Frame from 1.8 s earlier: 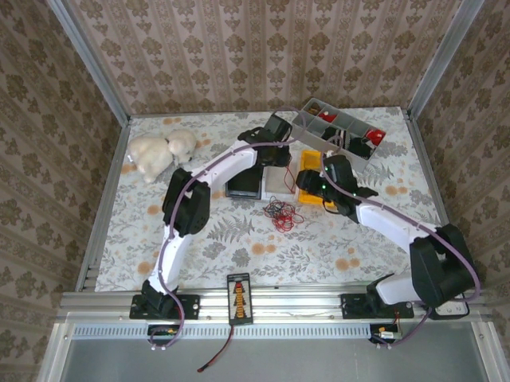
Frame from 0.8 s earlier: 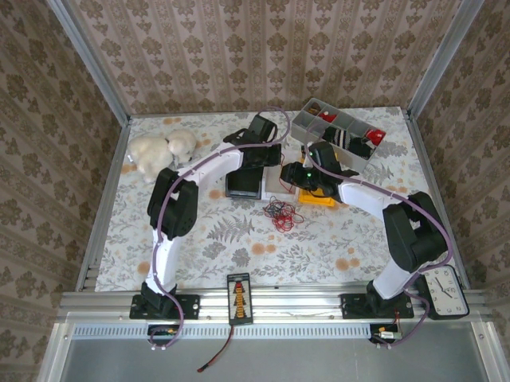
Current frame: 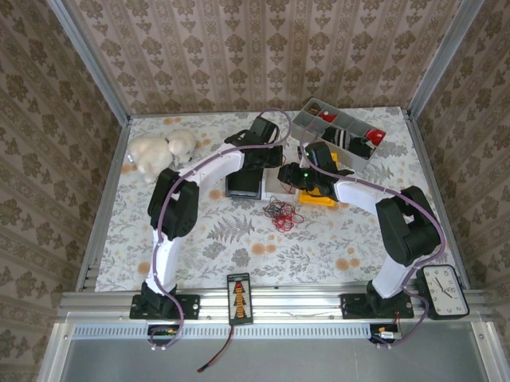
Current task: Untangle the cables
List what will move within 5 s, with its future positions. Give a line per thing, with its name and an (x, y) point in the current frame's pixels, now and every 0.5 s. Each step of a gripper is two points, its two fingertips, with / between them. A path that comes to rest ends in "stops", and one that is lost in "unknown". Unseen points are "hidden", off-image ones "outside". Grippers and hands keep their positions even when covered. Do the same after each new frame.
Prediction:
robot's left gripper: (278, 161)/(279, 161) (272, 161)/(277, 161) (207, 158)/(220, 152) (200, 169)/(213, 163) (200, 172)/(212, 167) (201, 173)/(214, 168) (204, 174)/(217, 169) (226, 176)/(238, 174) (260, 200)/(270, 205) (262, 205)/(271, 210) (264, 211)/(270, 214)
robot's right gripper: (279, 175)/(284, 177) (282, 172)/(282, 172) (286, 171)/(286, 171) (286, 178)/(286, 178) (287, 183)/(287, 183) (285, 185)/(286, 185) (282, 170)/(290, 172) (289, 173)/(299, 174) (295, 213)/(303, 214) (289, 209)/(297, 209) (289, 212)/(292, 213)

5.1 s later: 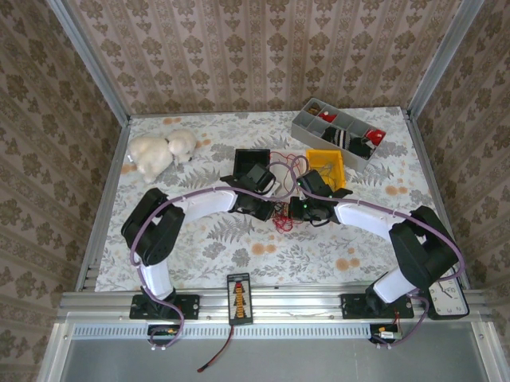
red cable: (288, 217) (295, 211) (316, 202) (337, 194) (340, 187) (314, 182) (288, 177) (287, 181) stops
red cable: (283, 219) (285, 217) (280, 216) (275, 214) (271, 213) (270, 212) stops
red cable: (282, 220) (284, 219) (277, 217) (270, 215) (265, 214) (264, 212) stops
black cable: (277, 210) (277, 210) (270, 211) (263, 212) (258, 212) (257, 209) stops
black cable: (274, 208) (274, 210) (267, 211) (259, 212) (255, 212) (254, 209) stops
robot's left gripper: (266, 212)/(268, 214) (257, 216)/(257, 216) (224, 216)/(224, 216) (219, 215)/(219, 215) (250, 223)/(250, 223) (246, 212)/(246, 212) stops
robot's right gripper: (291, 212)/(291, 212) (315, 193)/(315, 193) (356, 196)/(356, 196) (376, 198)/(376, 198) (350, 148)/(350, 148) (306, 144)/(306, 144) (299, 159)/(299, 159) (291, 160)/(305, 161) (279, 178)/(294, 177) (275, 207)/(287, 205) (280, 212)/(287, 212)

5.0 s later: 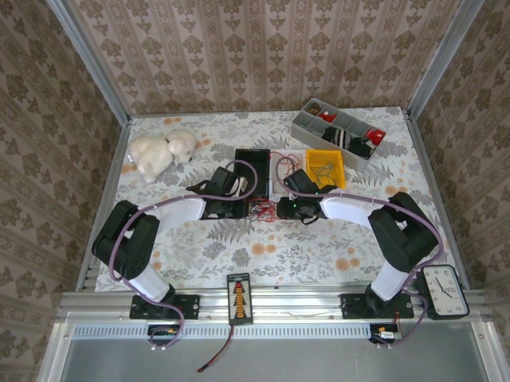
red cable: (267, 212) (268, 215) (251, 218) (247, 220) (253, 221) (253, 221) (253, 222) (259, 224) (261, 224) (257, 223) (250, 222)
red cable: (261, 211) (256, 213) (247, 212) (243, 211) (245, 210) (245, 210) (245, 210) (247, 209) (249, 209) (246, 209) (241, 209)
black cable: (255, 208) (248, 212) (239, 212) (236, 212) (238, 212) (239, 212) (240, 212) (241, 211) (243, 211) (241, 211) (236, 212)
black cable: (252, 208) (244, 212) (236, 212) (234, 211) (236, 211) (237, 211) (237, 211) (239, 210) (241, 210) (238, 210) (233, 211)
robot's left gripper: (246, 211)/(246, 211) (233, 214)/(233, 214) (217, 217)/(217, 217) (225, 220)/(238, 219) (219, 212)/(235, 213) (235, 216)/(248, 221) (230, 215)/(243, 218) (227, 220)/(239, 222) (237, 222)/(246, 225) (241, 222)/(242, 223) (235, 210)/(235, 210)
robot's right gripper: (280, 212)/(287, 212) (312, 211)/(312, 211) (355, 212)/(355, 212) (301, 205)/(310, 207) (261, 215)/(270, 212) (267, 217)/(277, 215) (256, 220)/(265, 217) (258, 222)/(258, 222) (260, 221)/(260, 221) (262, 218)/(262, 218) (279, 207)/(279, 207)

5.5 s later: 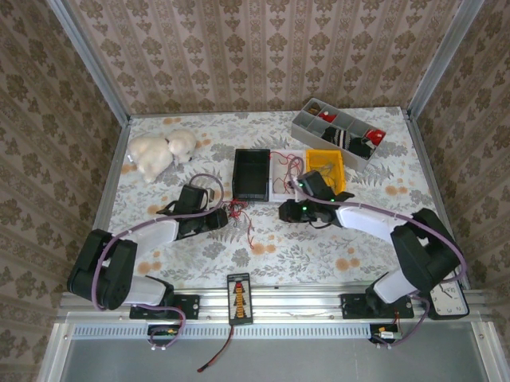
red cable: (243, 220) (243, 220) (250, 224) (254, 228) (255, 228) (257, 227) (270, 222) (282, 217) (296, 211) (316, 199) (336, 186)
red cable: (236, 209) (233, 209) (236, 211) (241, 218) (243, 224) (245, 223) (253, 219) (261, 216) (267, 214) (264, 217) (262, 219)
black cable: (231, 213) (229, 213) (231, 214) (237, 220) (239, 224) (239, 223) (242, 219) (246, 216) stops
black cable: (228, 211) (226, 211) (227, 213) (233, 218) (235, 220) (235, 220) (237, 218) (238, 215) stops
robot's left gripper: (218, 221)/(225, 219) (205, 212)/(218, 208) (196, 213)/(210, 206) (223, 208)/(235, 206) (223, 219)/(235, 218) (221, 220)/(232, 219) (225, 224)/(231, 224) (226, 223)/(226, 223) (222, 221)/(222, 221) stops
robot's right gripper: (280, 214)/(284, 214) (245, 216)/(254, 213) (252, 221)/(252, 221) (257, 224)/(257, 224) (259, 226)/(259, 226) (259, 226)/(259, 226) (259, 226)/(259, 226) (272, 219)/(272, 219) (325, 211)/(325, 211) (366, 223)/(366, 223) (378, 208)/(378, 208)

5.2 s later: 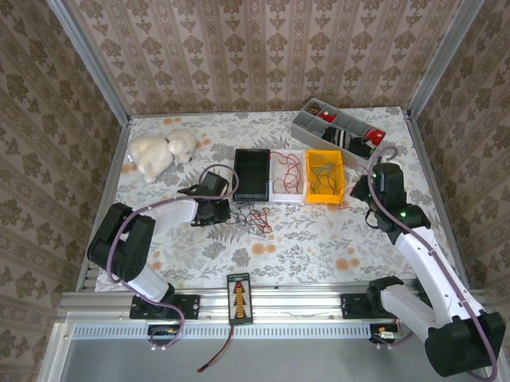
red cable: (344, 181) (300, 172) (291, 173) stops
red cable: (261, 220) (261, 220) (261, 220) (261, 220) (261, 220) (261, 220) (261, 220) (261, 221) (269, 224) (320, 223) (304, 201)
black cable: (247, 218) (247, 218) (247, 218) (247, 218) (247, 218) (247, 218) (247, 218) (247, 218) (242, 215) (214, 210) (218, 210)
black cable: (240, 213) (240, 213) (240, 213) (240, 213) (240, 213) (240, 213) (240, 213) (240, 213) (236, 212) (209, 208) (213, 207)
robot's left gripper: (221, 216)/(222, 216) (221, 214)/(221, 214) (221, 214)/(221, 214) (221, 214)/(221, 214) (221, 214)/(222, 214) (221, 214)/(222, 214) (221, 214)/(222, 214) (221, 214)/(222, 214) (215, 214)/(215, 214) (189, 221)/(189, 221) (198, 216)/(198, 216)
robot's right gripper: (364, 181)/(364, 181) (308, 164)/(308, 164) (306, 163)/(306, 163) (308, 154)/(308, 154) (296, 158)/(304, 156) (287, 161)/(299, 159) (263, 213)/(274, 209) (264, 211)/(274, 210) (275, 211)/(276, 211) (327, 215)/(328, 215) (307, 192)/(307, 192)

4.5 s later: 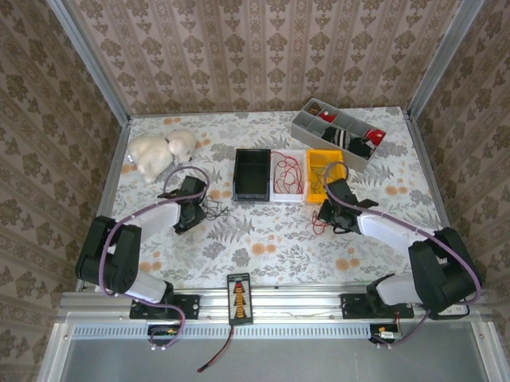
red cable: (320, 223) (304, 201) (289, 180) (287, 175) stops
black cable: (214, 210) (218, 210) (222, 211) (234, 210) (240, 215) (245, 215) (251, 213) (269, 213) (269, 216) (306, 217) (343, 218)
black cable: (209, 208) (213, 207) (217, 207) (228, 208) (232, 214) (230, 214) (226, 211) (211, 211) (203, 213) (203, 198) (202, 182)
robot's left gripper: (189, 221)/(189, 221) (198, 216)/(198, 216) (201, 215)/(201, 215) (214, 214)/(214, 214) (228, 225)/(228, 225) (228, 226)/(228, 226) (213, 219)/(213, 219) (192, 223)/(192, 223) (177, 221)/(177, 221) (142, 216)/(143, 216) (182, 171)/(182, 171)
robot's right gripper: (327, 215)/(327, 215) (307, 193)/(307, 193) (289, 158)/(301, 160) (268, 189)/(279, 187) (242, 215)/(252, 211) (244, 219)/(250, 215) (289, 208)/(289, 208) (357, 207)/(357, 207) (370, 210)/(370, 210) (392, 214)/(392, 214) (371, 206)/(371, 206)

